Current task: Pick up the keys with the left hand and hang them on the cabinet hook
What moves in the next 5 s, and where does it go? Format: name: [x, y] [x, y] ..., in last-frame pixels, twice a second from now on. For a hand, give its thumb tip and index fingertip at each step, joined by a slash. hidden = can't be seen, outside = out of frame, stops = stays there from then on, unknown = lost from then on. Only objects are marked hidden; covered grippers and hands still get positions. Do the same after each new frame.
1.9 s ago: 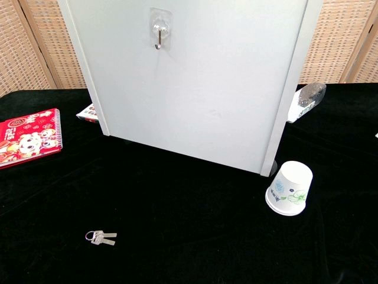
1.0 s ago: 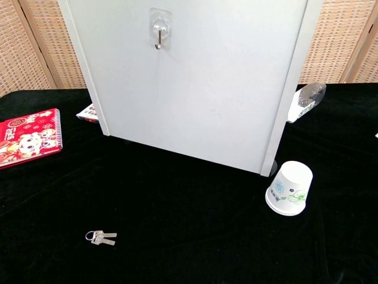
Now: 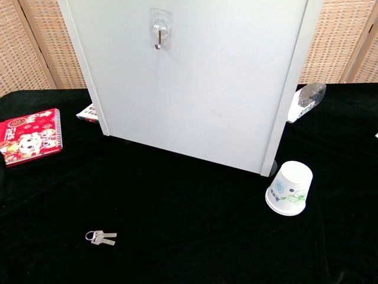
left five-fingered robot hand: outside [40, 217]/[50, 204] [69, 229]/[77, 222] [76, 237]/[84, 230] [83, 238]/[90, 231] [86, 237]/[92, 230] [84, 242]/[92, 231] [88, 239]/[93, 231] [90, 238]/[94, 231] [91, 235]/[95, 231] [93, 236]/[97, 232]

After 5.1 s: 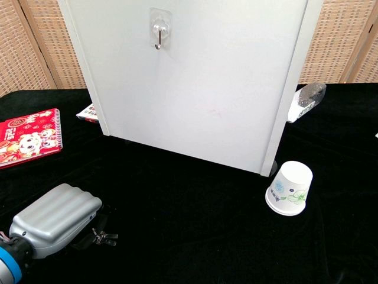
silver keys on a ring: [105, 237] [105, 227] [104, 186] [118, 138] [136, 102] [159, 72] [156, 60] [156, 57] [157, 52] [158, 53] [159, 58]
left five-fingered robot hand: [94, 236]/[98, 232] [94, 222]/[98, 218] [97, 178]/[103, 175] [111, 129]/[117, 126] [131, 89]/[137, 88] [155, 57]/[161, 57] [152, 45]/[158, 44] [152, 41]/[157, 40] [154, 37]/[160, 37] [159, 39]/[164, 37] [157, 42]/[163, 37]

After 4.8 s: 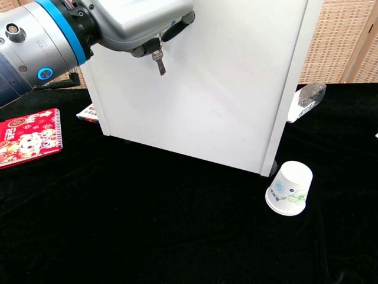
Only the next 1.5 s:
silver keys on a ring: [159, 56] [158, 61] stops
left five-fingered robot hand: [158, 42]/[164, 39] [156, 42]/[160, 35] [102, 54]/[105, 42] outside

